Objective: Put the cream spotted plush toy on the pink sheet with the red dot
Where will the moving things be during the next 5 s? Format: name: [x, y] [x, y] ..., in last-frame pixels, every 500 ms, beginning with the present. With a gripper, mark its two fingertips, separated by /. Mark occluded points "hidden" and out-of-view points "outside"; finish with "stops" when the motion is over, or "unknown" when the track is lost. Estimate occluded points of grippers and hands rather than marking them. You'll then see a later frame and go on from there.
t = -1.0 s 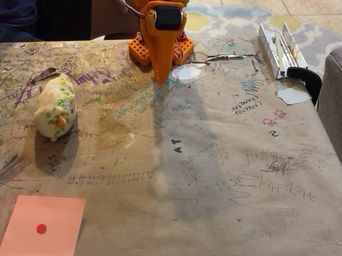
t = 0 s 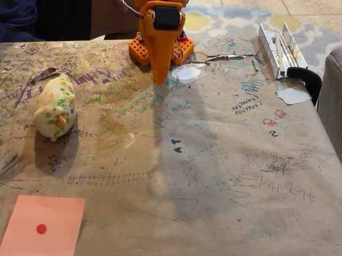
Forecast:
orange robot gripper: [159, 85]/[160, 82] [114, 78]/[121, 77] [69, 72]/[81, 71] [38, 86]/[61, 77] [35, 97]/[58, 83] [38, 106]/[58, 90] [42, 116]/[59, 97] outside outside outside outside

